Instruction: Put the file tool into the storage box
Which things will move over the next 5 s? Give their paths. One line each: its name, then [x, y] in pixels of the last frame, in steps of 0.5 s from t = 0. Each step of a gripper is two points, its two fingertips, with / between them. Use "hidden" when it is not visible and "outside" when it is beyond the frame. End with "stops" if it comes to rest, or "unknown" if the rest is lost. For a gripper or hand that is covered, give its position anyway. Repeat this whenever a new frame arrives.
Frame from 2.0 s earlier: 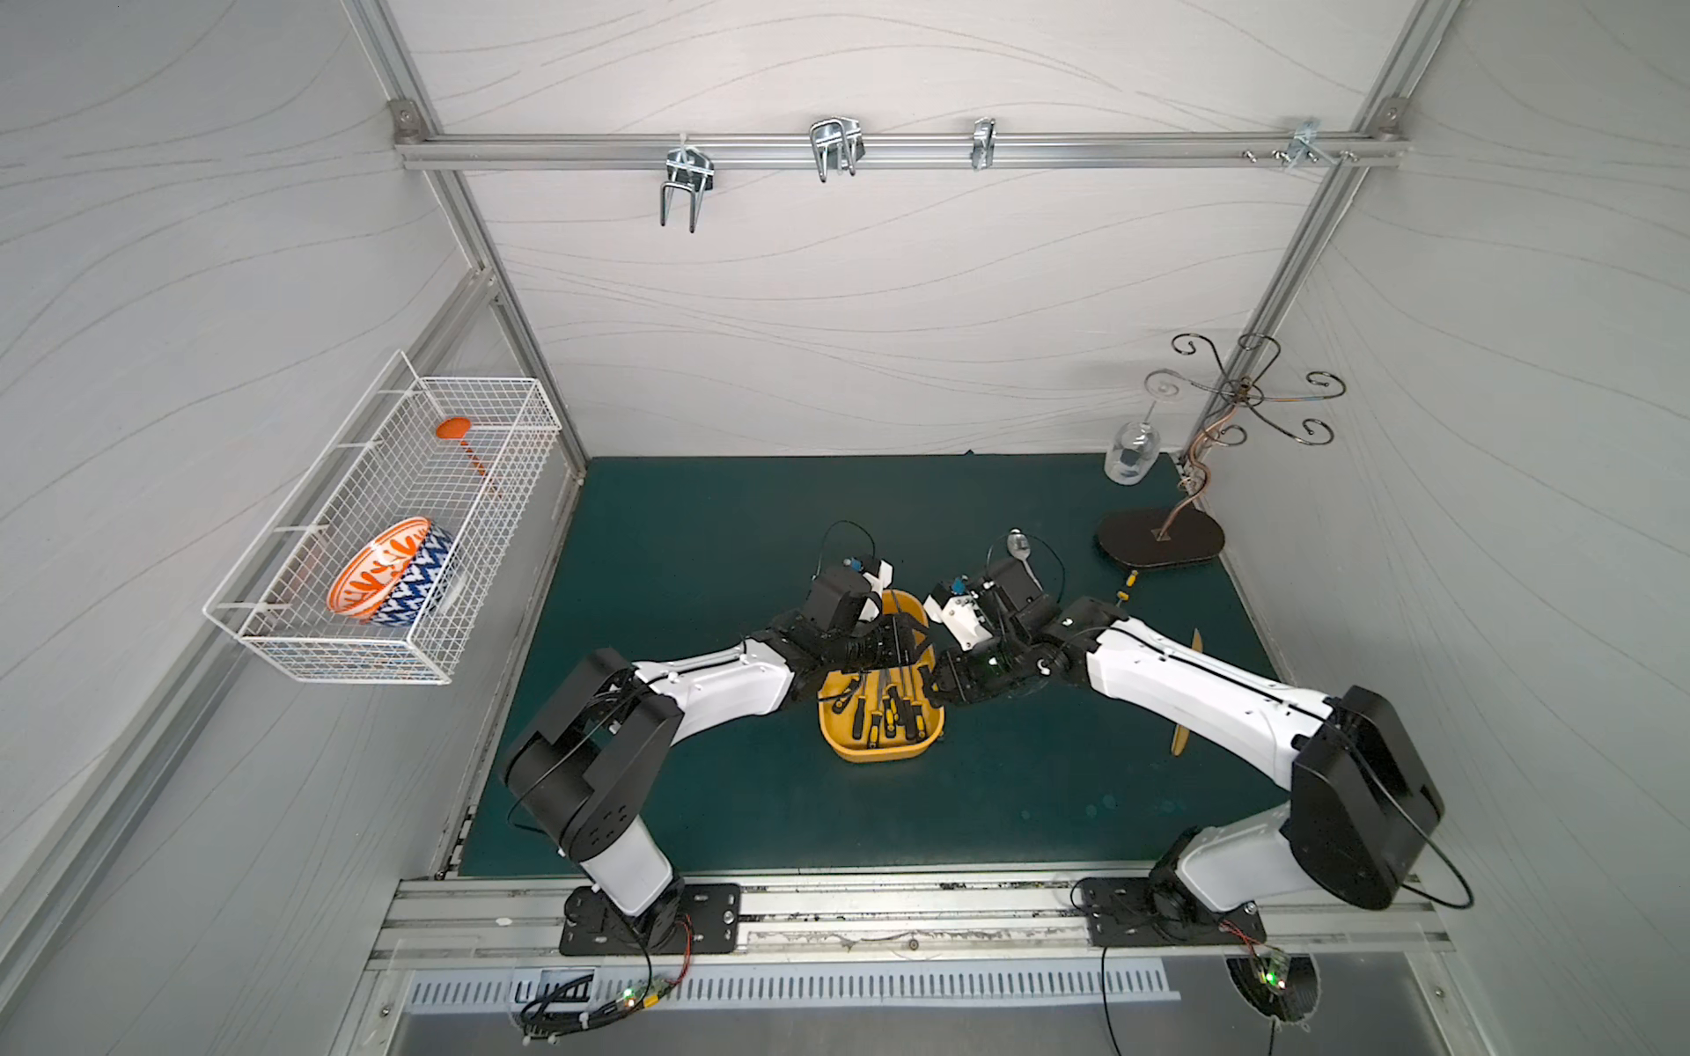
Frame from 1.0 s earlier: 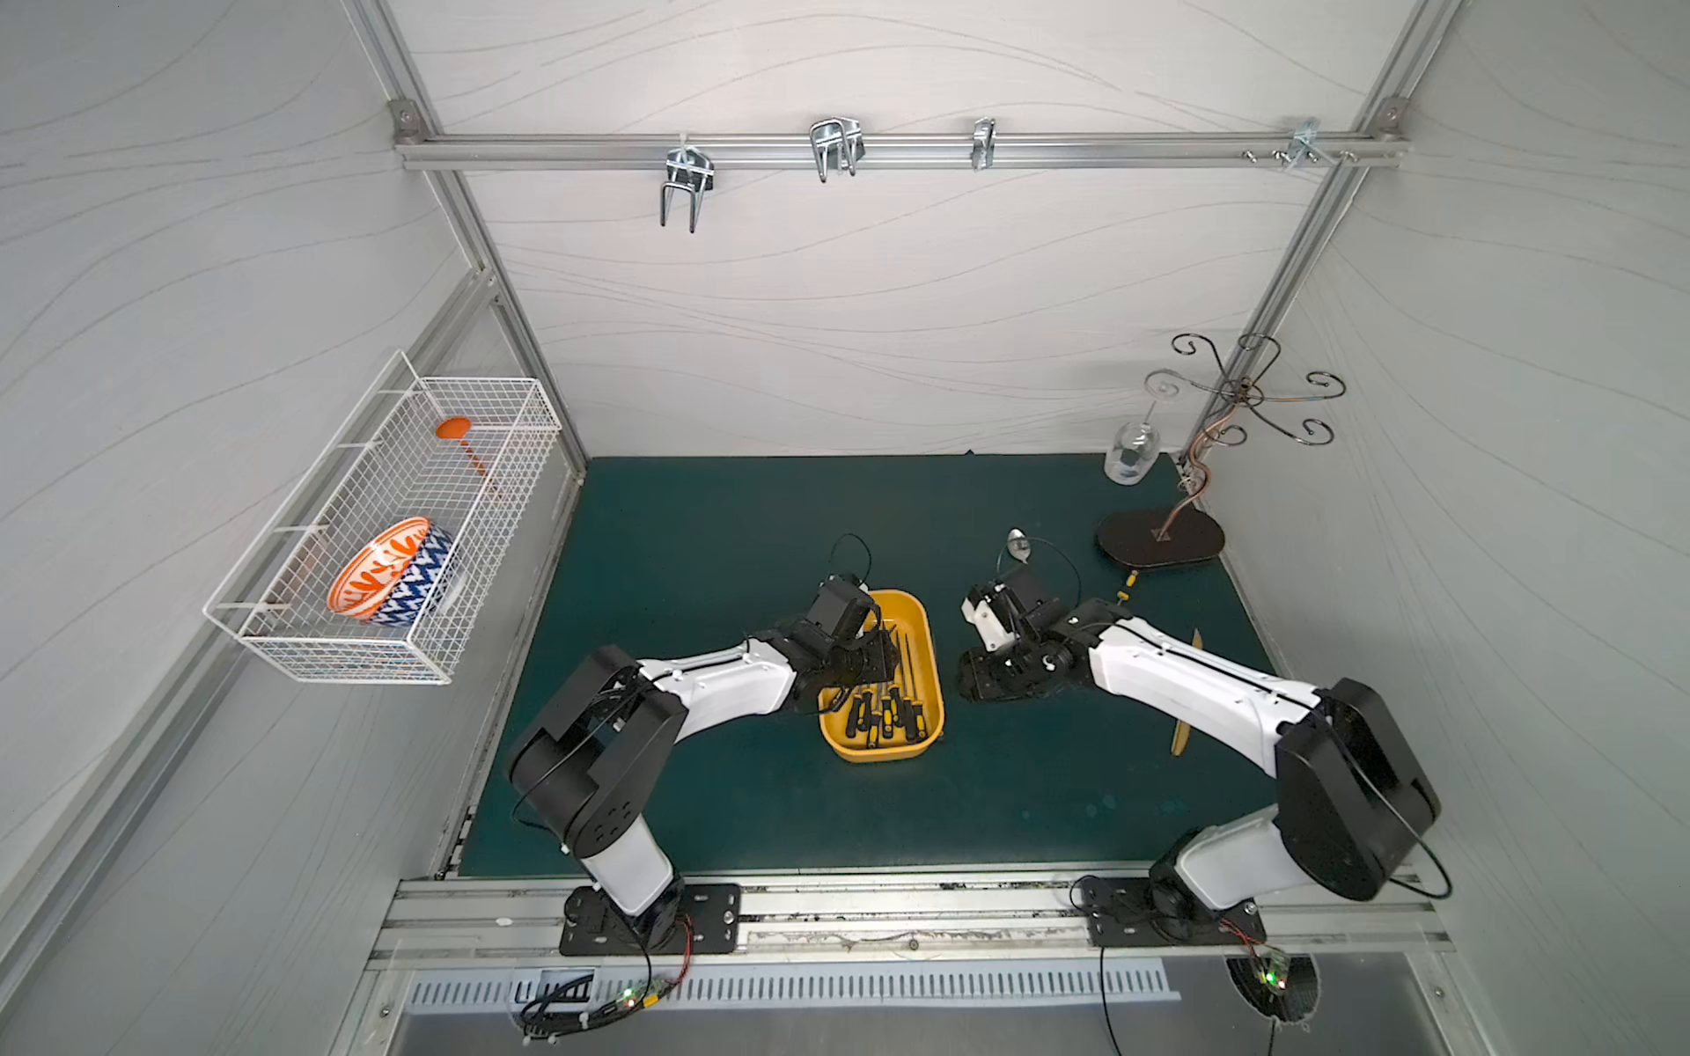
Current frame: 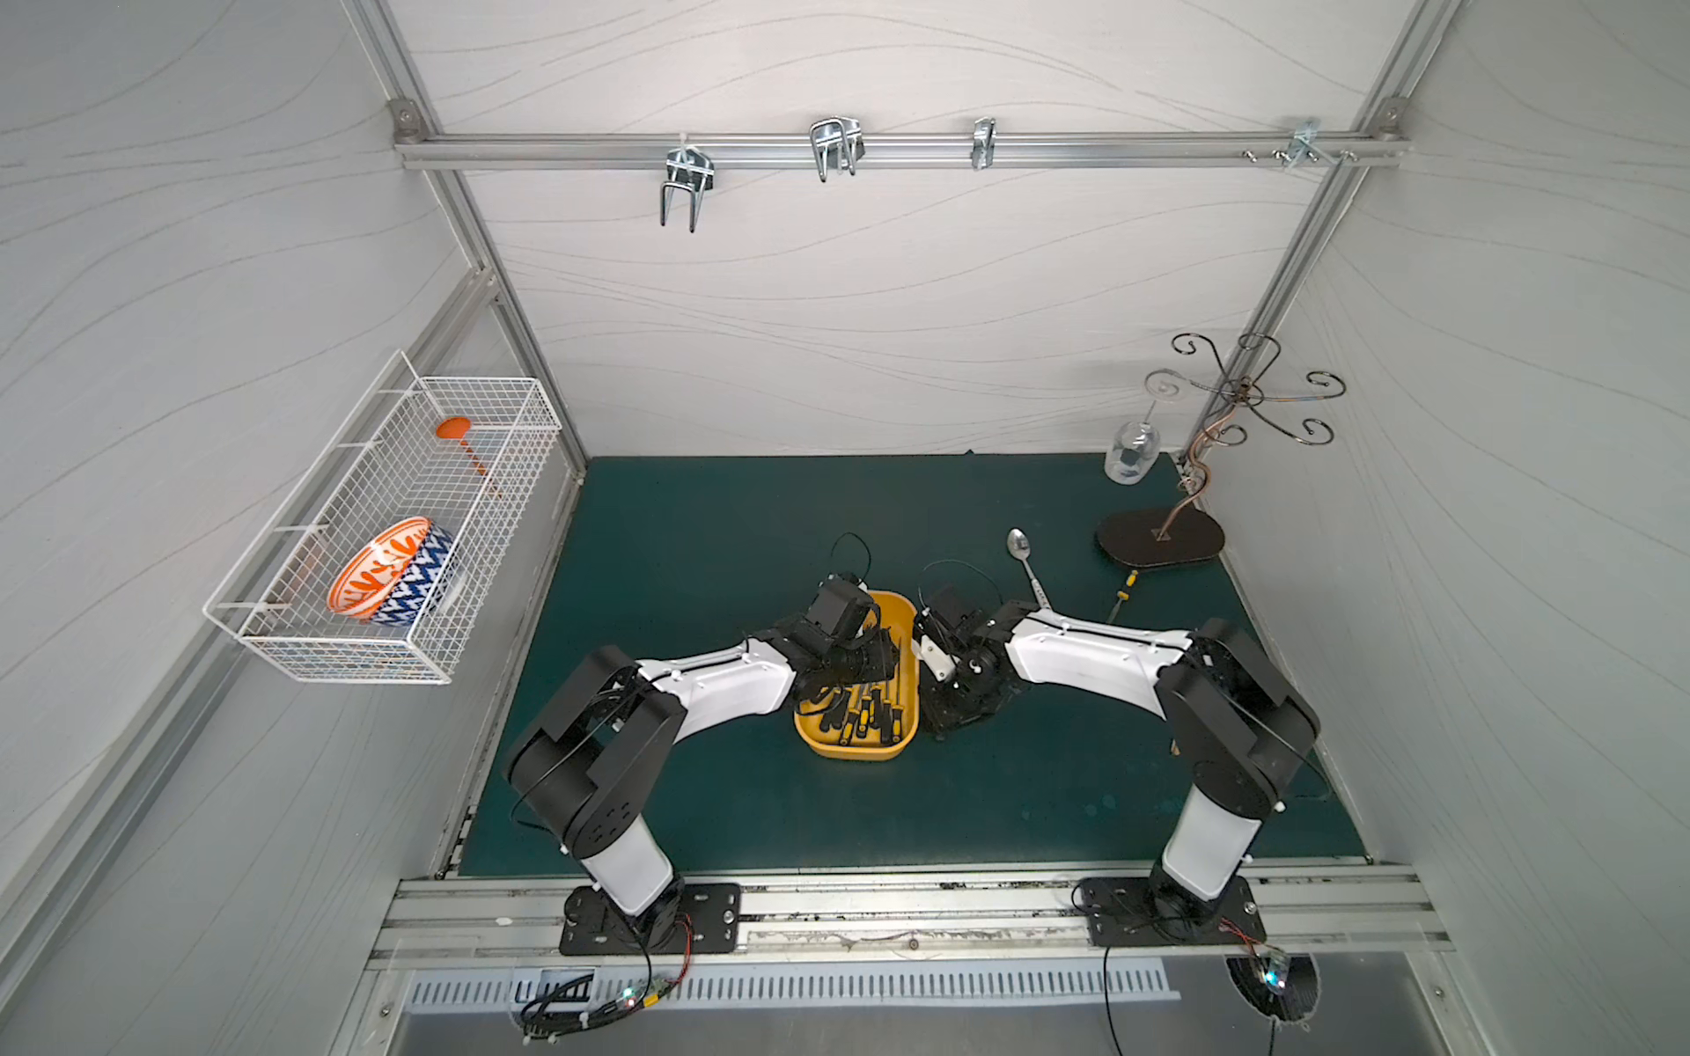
file with black and yellow handle: [932, 692] [961, 685] [950, 658] [922, 656] [903, 666] [885, 676] [880, 683] stops
file with black and yellow handle: [1114, 610] [1114, 610] [1114, 610] [1114, 610] [1114, 610] [1114, 610] [1114, 610] [1114, 610] [1114, 610] [1104, 620] [1056, 708]
right gripper: [932, 708]/[937, 723] [965, 705]/[973, 719] [957, 686]/[963, 699] [928, 683]/[933, 696] [947, 667]/[952, 683] [979, 646]/[984, 666] [1032, 621]/[1044, 638] [1092, 596]/[1111, 608] [1112, 594]/[1128, 602] [1104, 602]/[1117, 610] [1064, 686]/[1075, 697]

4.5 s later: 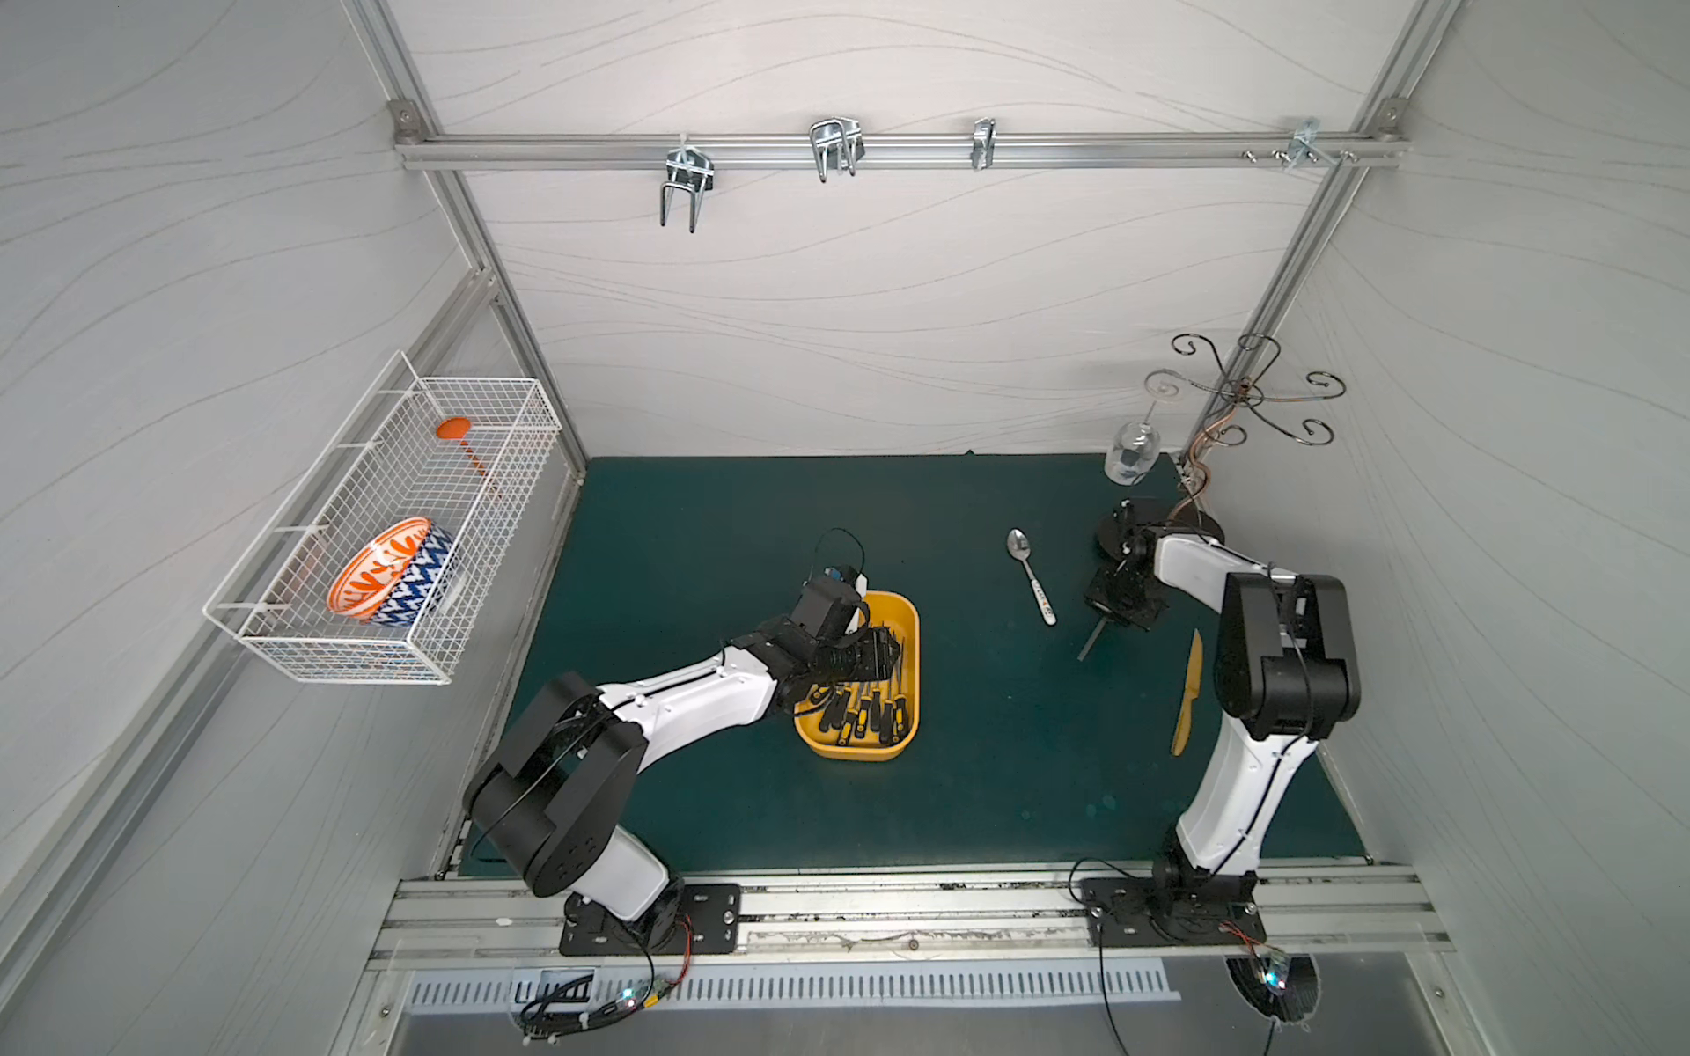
file with black and yellow handle: [1104, 620] [1056, 708] [1046, 700] [1048, 705] [1046, 678] [1054, 675] [1061, 671] [1002, 659] [956, 651] [929, 647] [892, 644]
left gripper: [898, 644]/[895, 673] [890, 655]/[885, 684] [898, 657]/[892, 686] [898, 657]/[892, 686] [898, 657]/[892, 686] [898, 655]/[892, 684] [898, 652]/[892, 681] [913, 639]/[909, 666] [922, 630]/[920, 655] [924, 628]/[922, 649] [898, 636]/[895, 652]
right gripper: [1104, 602]/[1117, 610] [1064, 686]/[1075, 697] [1038, 681]/[1051, 694] [1032, 715]/[1054, 723] [1032, 665]/[1051, 676] [1043, 672]/[1059, 681] [1054, 678]/[1067, 686] [1001, 680]/[1009, 691] [959, 680]/[965, 693] [935, 676]/[940, 689] [932, 665]/[937, 686]

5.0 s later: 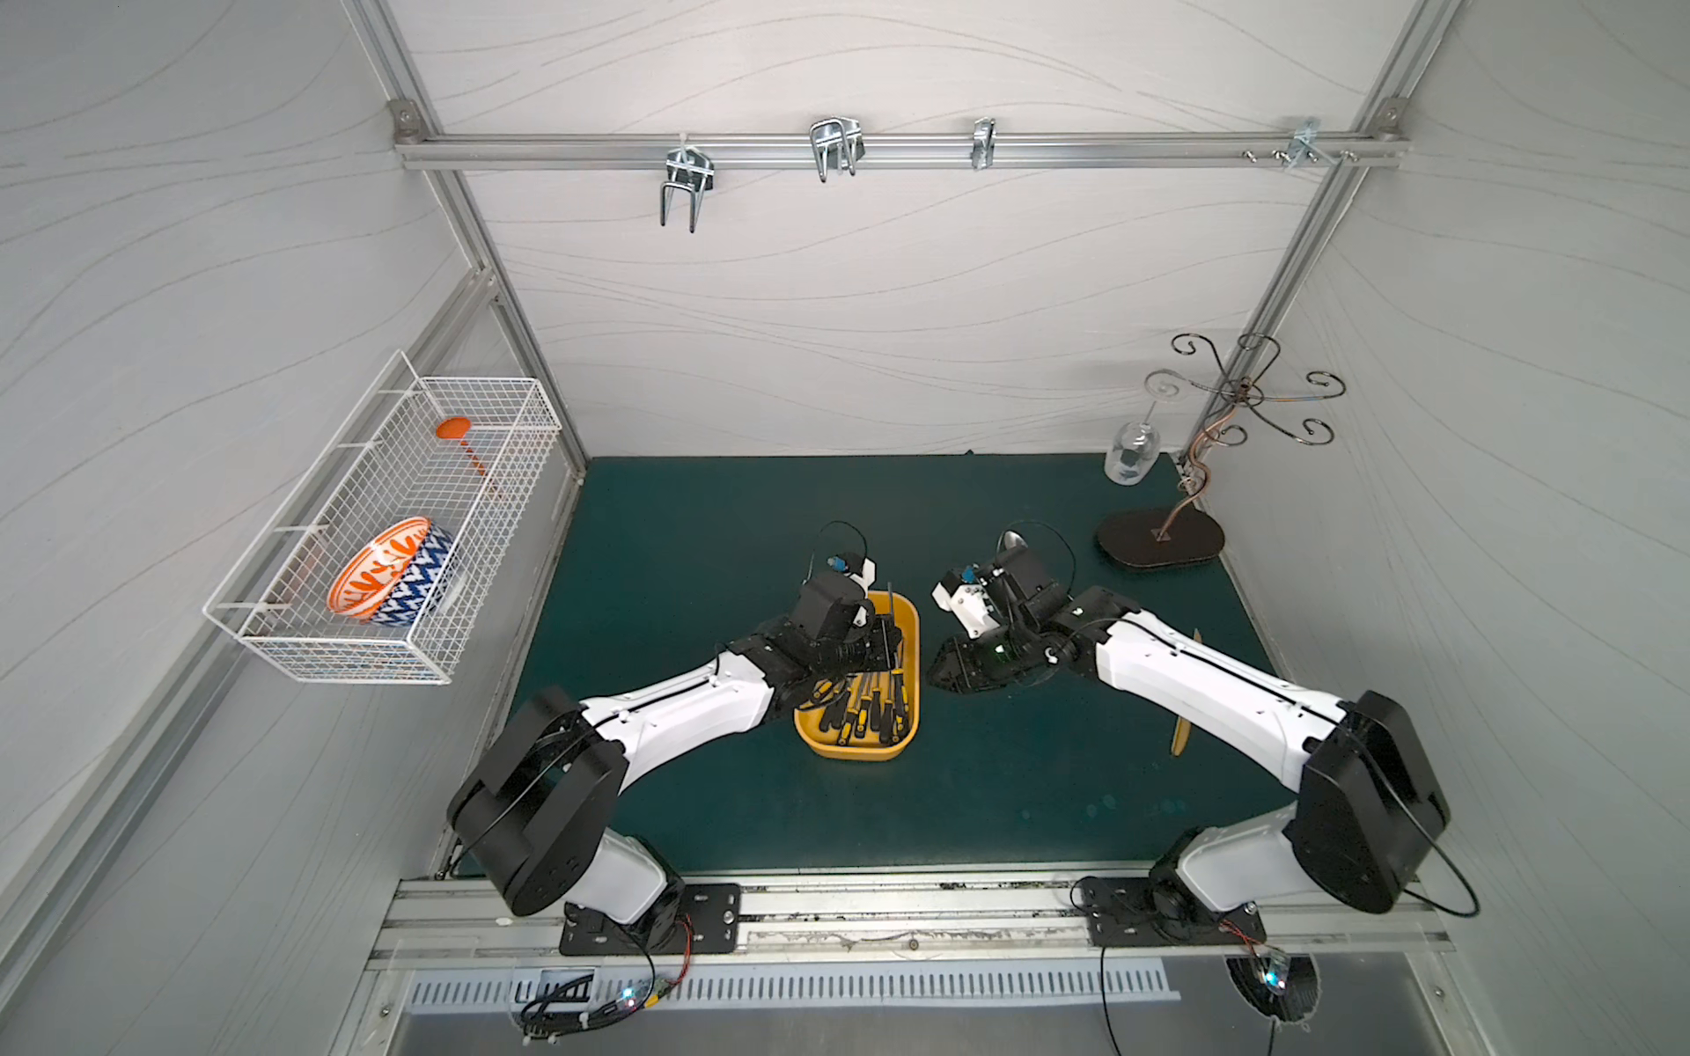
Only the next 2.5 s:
file with black and yellow handle: [892, 644] [885, 673] stops
left gripper: [898, 636]/[895, 652] [908, 652]/[906, 676] [702, 589]/[697, 615] [626, 618]/[623, 644] [710, 610]/[713, 639] [716, 605]/[721, 634]
right gripper: [932, 665]/[937, 686] [980, 642]/[985, 663] [1085, 620]/[1091, 647] [1091, 615]/[1096, 642] [1064, 610]/[1067, 639] [1061, 607]/[1064, 636]

